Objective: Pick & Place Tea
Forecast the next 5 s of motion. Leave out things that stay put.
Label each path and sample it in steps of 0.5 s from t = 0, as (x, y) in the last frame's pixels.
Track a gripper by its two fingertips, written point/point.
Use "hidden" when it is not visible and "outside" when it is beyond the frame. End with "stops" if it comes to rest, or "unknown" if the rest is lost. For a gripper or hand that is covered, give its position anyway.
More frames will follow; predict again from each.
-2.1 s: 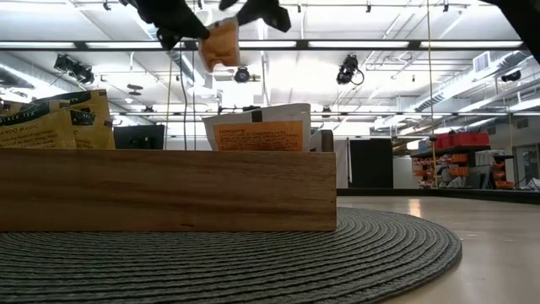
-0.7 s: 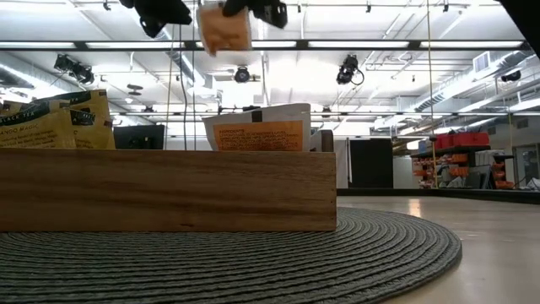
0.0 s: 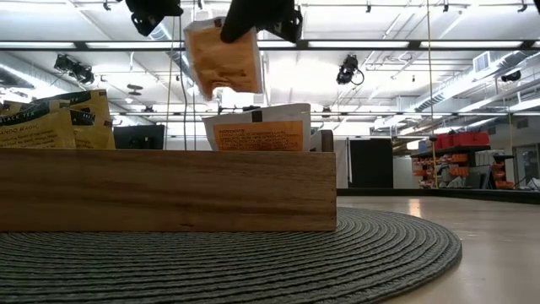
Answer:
orange and white tea packet: (224, 57) (243, 84) (257, 127) hidden hidden hidden hidden hidden hidden hidden hidden
robot's left gripper: (181, 14)/(178, 4) (181, 2)/outside outside outside outside (181, 16)/(179, 6) (163, 80)/(168, 74) (171, 136)/(188, 128) (174, 143)/(188, 140) (165, 154)/(178, 153) (164, 174)/(177, 174)
robot's right gripper: (229, 41)/(229, 41) (247, 68)/(247, 68) (260, 117)/(260, 117) (276, 134)/(274, 134) (289, 76)/(278, 85) (280, 60)/(283, 71) (266, 76)/(273, 84) (256, 61)/(261, 72) (257, 63)/(262, 73) (264, 69)/(270, 81) (261, 67)/(269, 79)

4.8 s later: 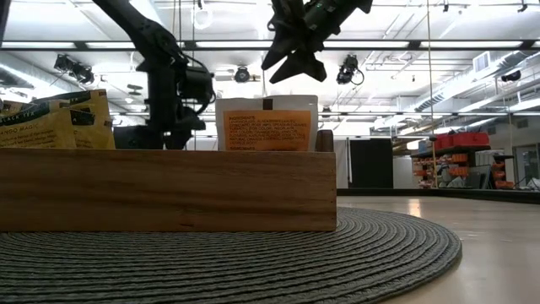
orange and white tea packet: hidden hidden hidden hidden hidden (188, 106) (198, 77) (208, 48) (209, 47) (210, 45) (207, 42)
robot's left gripper: (160, 168)/(174, 168) (165, 182)/(177, 183) (157, 194)/(168, 195) (153, 201)/(162, 201) (164, 186)/(164, 186) (180, 125)/(180, 125) (191, 72)/(191, 72) (201, 48)/(201, 48) (202, 49)/(202, 49) (206, 46)/(206, 46) (208, 43)/(208, 43)
robot's right gripper: (263, 68)/(271, 81) (260, 66)/(269, 79) (260, 66)/(269, 79) (260, 66)/(268, 78) (261, 67)/(269, 79) (260, 63)/(267, 76) (241, 2)/(246, 19) (234, 14)/(241, 29) (231, 7)/(239, 20) (225, 21)/(233, 32) (218, 26)/(226, 40)

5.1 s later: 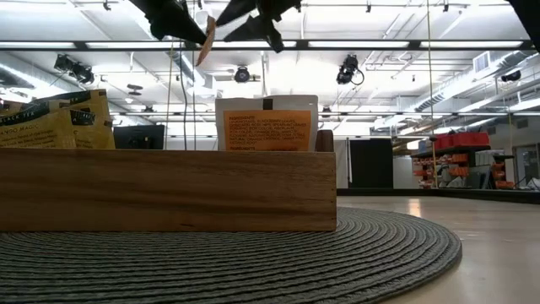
orange and white tea packet: (207, 41) (215, 39) (222, 39) (215, 15) hidden hidden hidden hidden (197, 10) (211, 23) (214, 26)
robot's left gripper: (208, 43)/(208, 43) (209, 41)/(209, 41) (212, 37)/(212, 38) (198, 12)/(201, 9) outside outside outside outside (190, 3)/(190, 3) (205, 30)/(205, 30) (209, 27)/(209, 27)
robot's right gripper: (216, 23)/(224, 38) (214, 18)/(222, 33) (219, 26)/(219, 27) (220, 15)/(220, 15) outside outside outside outside outside outside/(214, 7) (218, 8)/(221, 18)

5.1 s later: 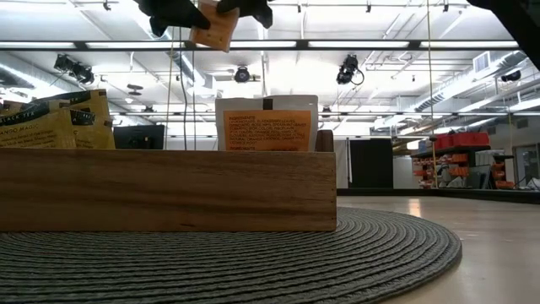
orange and white tea packet: (214, 26) (231, 28) (260, 35) (246, 54) (241, 86) (255, 113) hidden hidden hidden hidden hidden
robot's left gripper: (209, 27)/(209, 27) (204, 29)/(204, 27) (184, 31)/(184, 29) (175, 35)/(175, 33) (172, 36)/(172, 34) (172, 37)/(172, 34) (172, 37)/(172, 34) (172, 37)/(172, 34) (172, 37)/(172, 34) (173, 38)/(172, 35) (179, 31)/(179, 28)
robot's right gripper: (219, 12)/(221, 18) (234, 27)/(235, 27) (263, 17)/(263, 17) (247, 36)/(247, 36) (249, 69)/(249, 69) (266, 100)/(266, 100) (271, 128)/(271, 129) (272, 96)/(271, 107) (268, 43)/(272, 58) (257, 97)/(267, 105) (253, 148)/(264, 154)

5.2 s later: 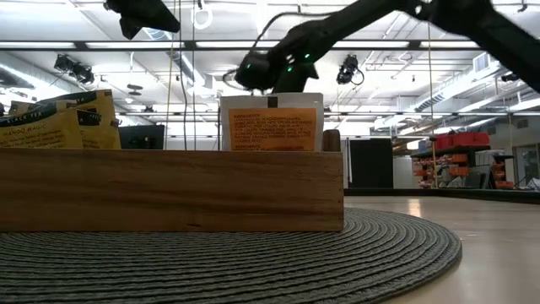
robot's left gripper: (179, 31)/(179, 28) (179, 31)/(179, 28) (176, 38)/(176, 35) (193, 96)/(195, 94) (209, 154)/(221, 145) (224, 170)/(237, 165) (223, 191)/(236, 187) (227, 199)/(240, 196) (228, 200)/(231, 200) (233, 173)/(233, 173) (238, 99)/(238, 99)
robot's right gripper: (254, 166)/(265, 170) (250, 176)/(264, 180) (251, 134)/(262, 140) (267, 81)/(276, 88) (270, 55)/(282, 64) (261, 46)/(274, 57) (258, 43)/(270, 54) (256, 41)/(268, 52) (255, 40)/(267, 52) (258, 40)/(271, 52) (273, 27)/(286, 38)

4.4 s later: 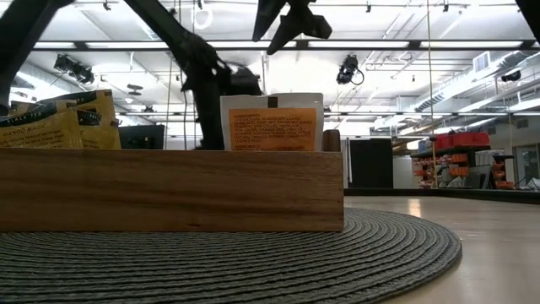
orange and white tea packet: hidden hidden (246, 67) (249, 54) (251, 49) (251, 49) (251, 48) (256, 52) (262, 28) (264, 46) (265, 77)
robot's left gripper: (230, 185)/(231, 185) (238, 113)/(238, 113) (239, 65)/(239, 64) (245, 52)/(245, 51) (244, 51)/(244, 51) (244, 50)/(244, 50) (245, 49)/(245, 49) (237, 39)/(242, 33) (197, 44)/(205, 37) (187, 48)/(194, 40) (174, 52)/(180, 45)
robot's right gripper: (256, 42)/(269, 54) (272, 26)/(284, 37) (262, 23)/(273, 35) (258, 28)/(275, 46) (255, 30)/(269, 46) (255, 32)/(265, 45) (259, 37)/(259, 37) (265, 44)/(265, 44) (272, 20)/(272, 20) (262, 38)/(262, 38) (275, 95)/(275, 95)

